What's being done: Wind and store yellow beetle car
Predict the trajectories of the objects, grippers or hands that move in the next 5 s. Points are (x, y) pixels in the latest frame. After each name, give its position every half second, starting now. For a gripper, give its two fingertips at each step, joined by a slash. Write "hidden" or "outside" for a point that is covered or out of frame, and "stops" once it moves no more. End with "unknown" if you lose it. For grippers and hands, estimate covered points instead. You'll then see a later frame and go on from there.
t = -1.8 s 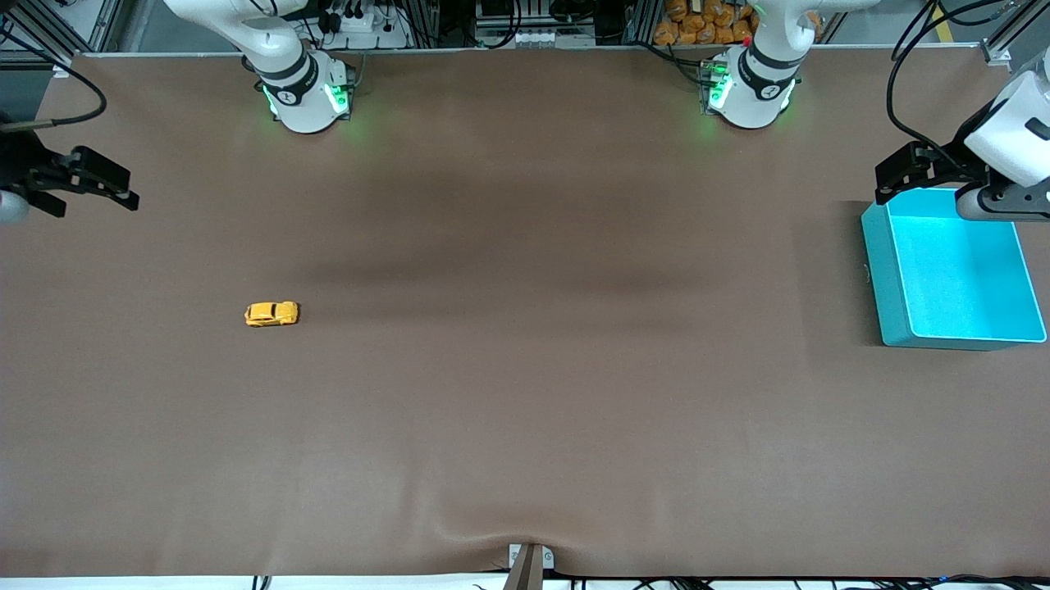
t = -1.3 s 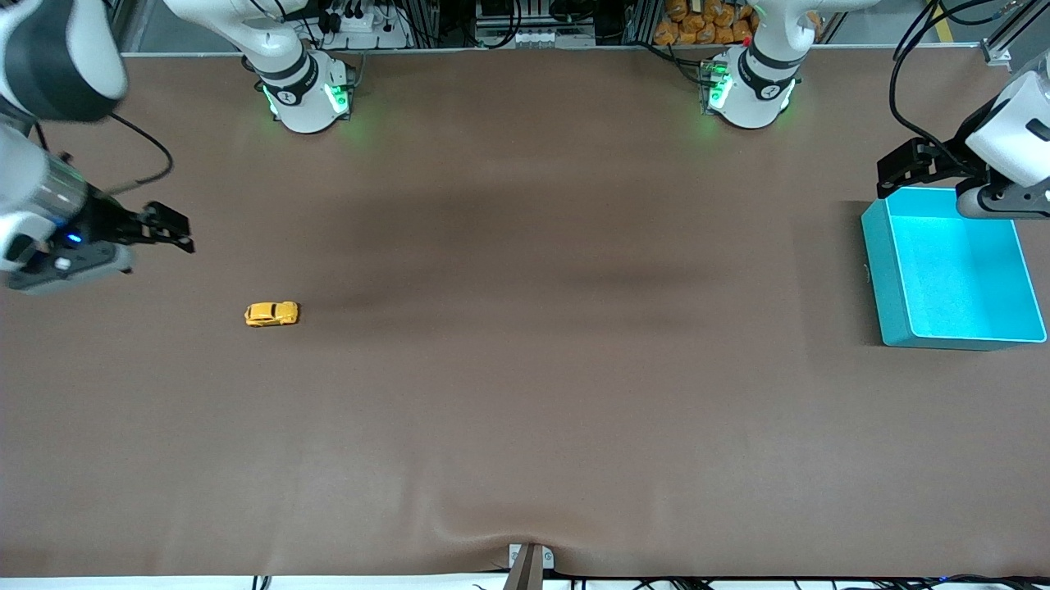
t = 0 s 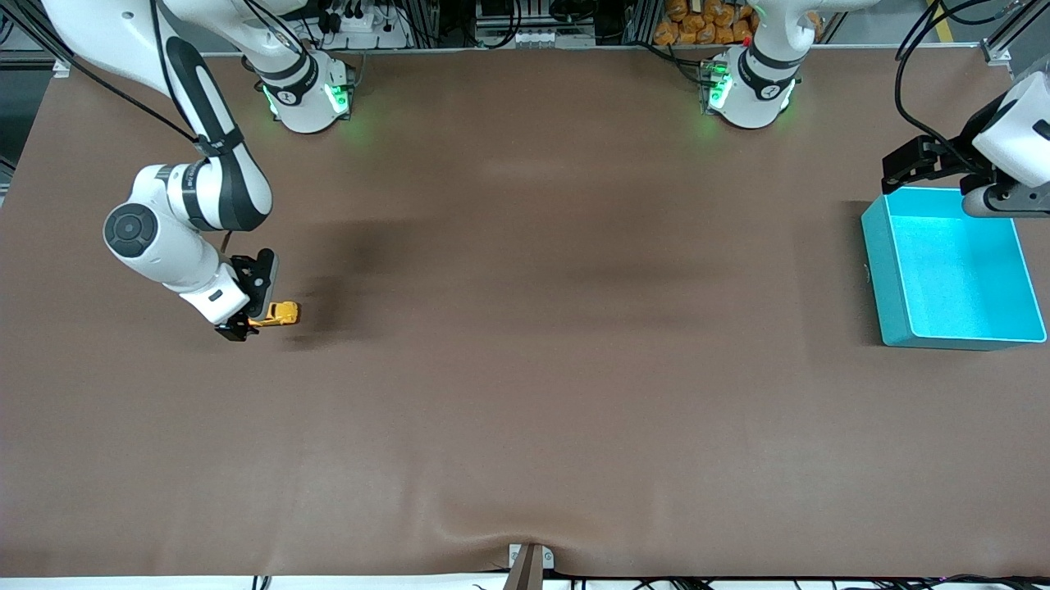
yellow beetle toy car: (272, 313) (272, 313) (272, 313) (272, 313) (272, 313) (272, 313) (272, 313) (271, 313) (267, 313) (253, 314) (236, 316)
robot's right gripper: (253, 331)/(263, 289) (253, 333)/(262, 292) (260, 333)/(267, 295) (266, 328)/(272, 295) (269, 322)/(273, 302) (268, 321)/(272, 303) (271, 321)/(274, 303) (271, 322)/(274, 303) (266, 322)/(269, 303) (251, 323)/(255, 304) (232, 324)/(236, 306)

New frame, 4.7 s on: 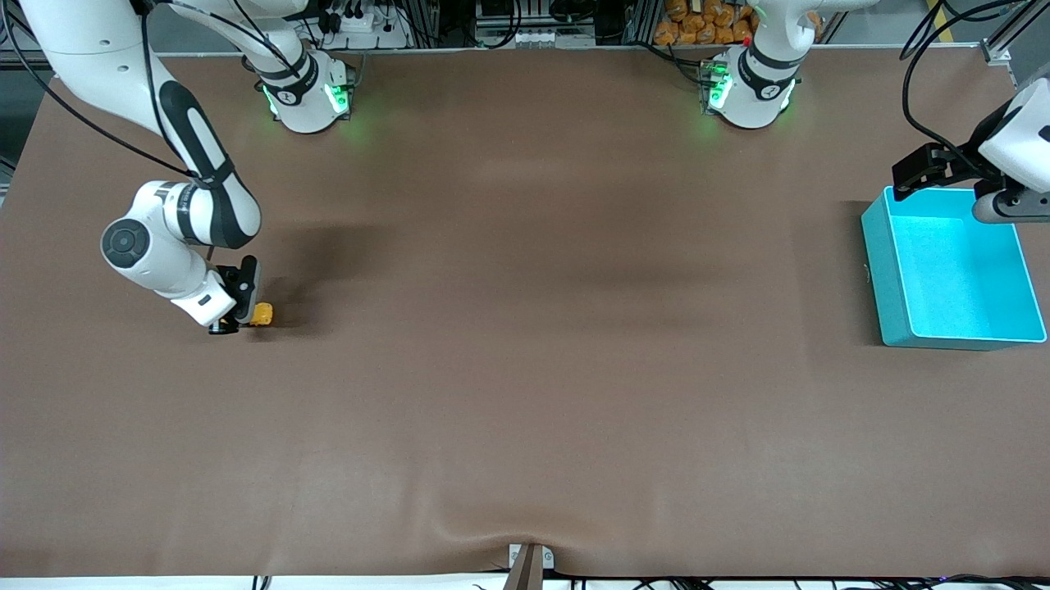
yellow beetle toy car: (246, 315) (230, 316) (210, 317) (195, 318) (175, 318) (167, 318) (173, 318) (179, 318) (301, 307) (541, 282) (810, 231)
robot's right gripper: (243, 324)/(247, 305) (227, 325)/(231, 306) (204, 326)/(209, 307) (191, 326)/(195, 307) (171, 327)/(175, 308) (152, 328)/(156, 309) (150, 328)/(154, 309) (149, 329)/(154, 309) (143, 337)/(152, 298) (136, 340)/(144, 299) (129, 352)/(140, 310)

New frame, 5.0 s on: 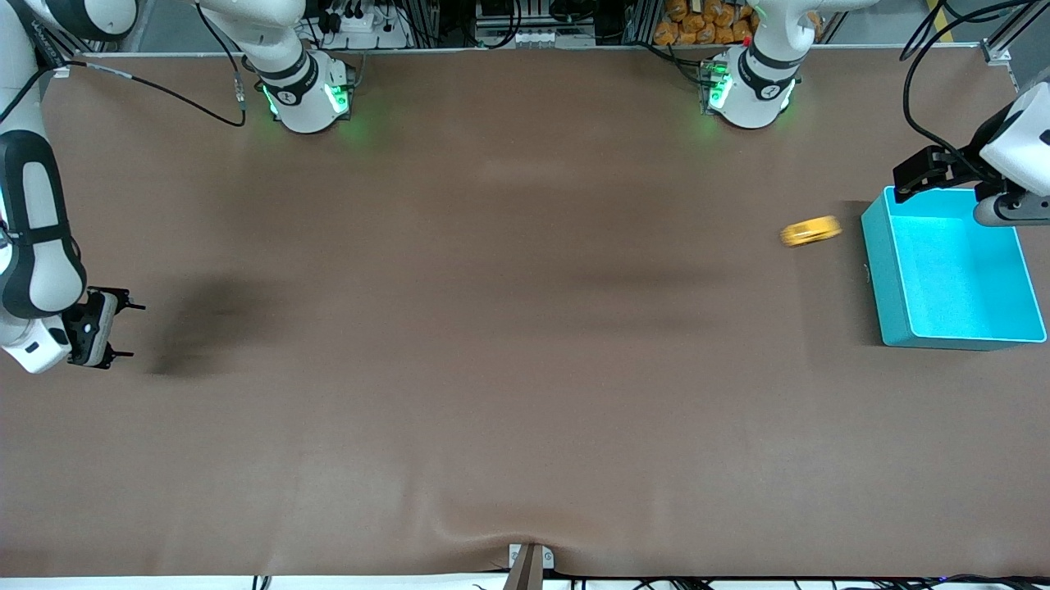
yellow beetle toy car: (810, 231) (832, 218) stops
robot's left gripper: (900, 196)/(974, 194) (899, 198)/(972, 196) (890, 211)/(960, 206) (868, 261)/(923, 234) (863, 284)/(903, 248) (841, 283)/(869, 243) (841, 275)/(863, 235) (843, 268)/(860, 228) (855, 258)/(866, 218) (840, 250)/(851, 212) (841, 247)/(848, 209)
robot's right gripper: (129, 352)/(140, 310) (119, 351)/(136, 306) (108, 357)/(136, 312) (122, 352)/(165, 312) (123, 318)/(175, 285) (109, 259)/(170, 239) (54, 227)/(117, 215) (50, 215)/(113, 206) (49, 204)/(111, 198) (54, 202)/(120, 197) (54, 201)/(123, 196)

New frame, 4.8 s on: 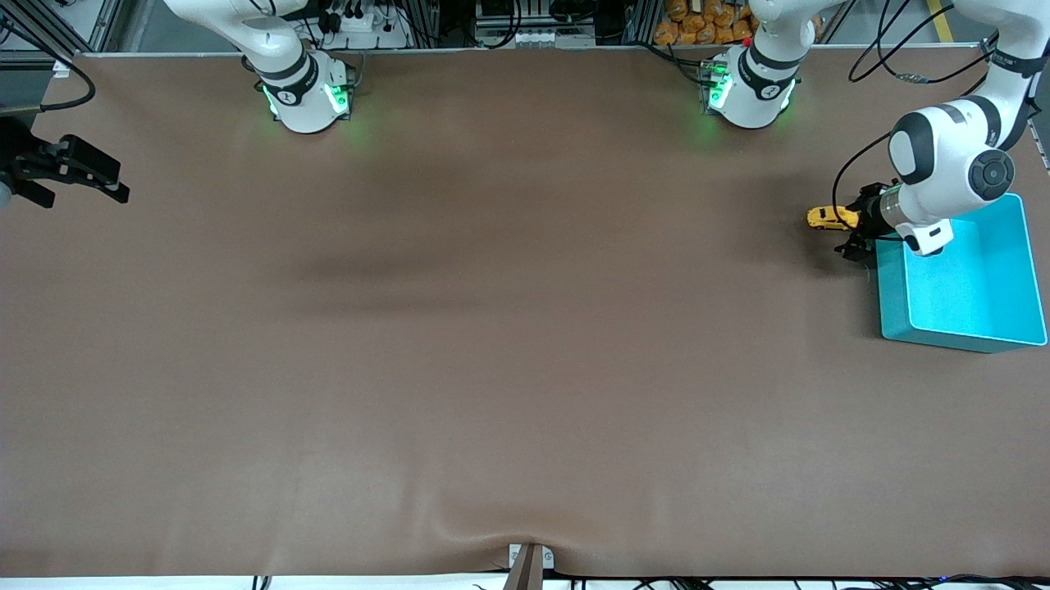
yellow beetle toy car: (832, 218) (832, 218) (832, 218) (832, 218) (833, 219) (839, 225) (852, 236) (889, 241) (910, 252) (932, 263) (947, 271)
robot's left gripper: (840, 249)/(848, 211) (837, 243)/(844, 206) (833, 239)/(840, 202) (836, 234)/(840, 203) (835, 228)/(838, 210) (843, 235)/(846, 216) (855, 248)/(862, 228) (900, 252)/(913, 233) (949, 255)/(970, 241) (952, 270)/(974, 262) (937, 275)/(959, 270)

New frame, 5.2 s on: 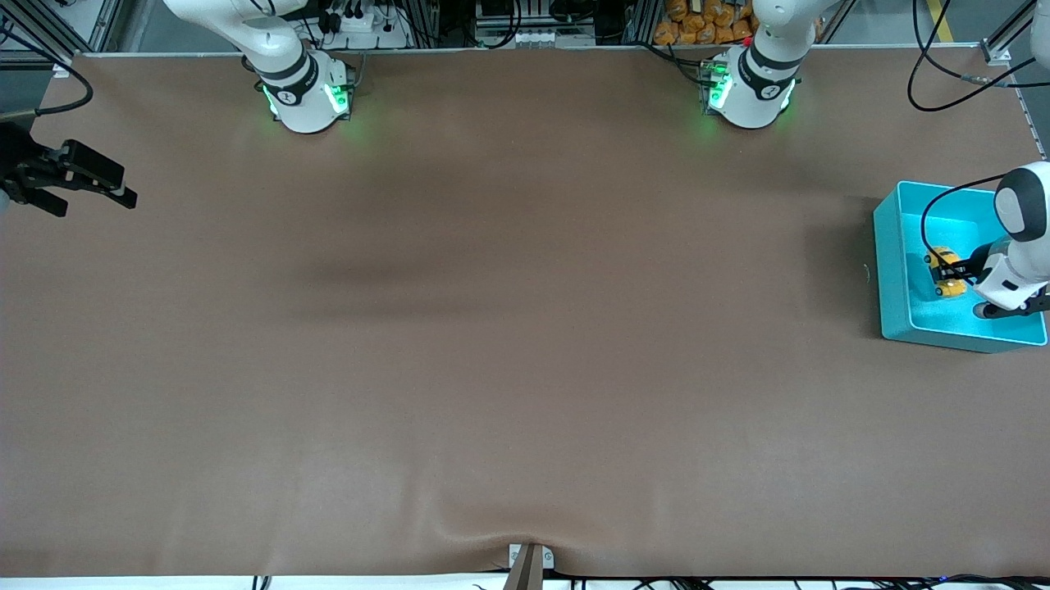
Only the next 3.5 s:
robot's left gripper: (937, 276)/(960, 271) (938, 278)/(968, 273) (956, 292)/(1005, 280) (1011, 289)/outside (1022, 261)/outside (955, 232)/(1037, 236) (894, 210)/(965, 222) (904, 194)/(977, 205)

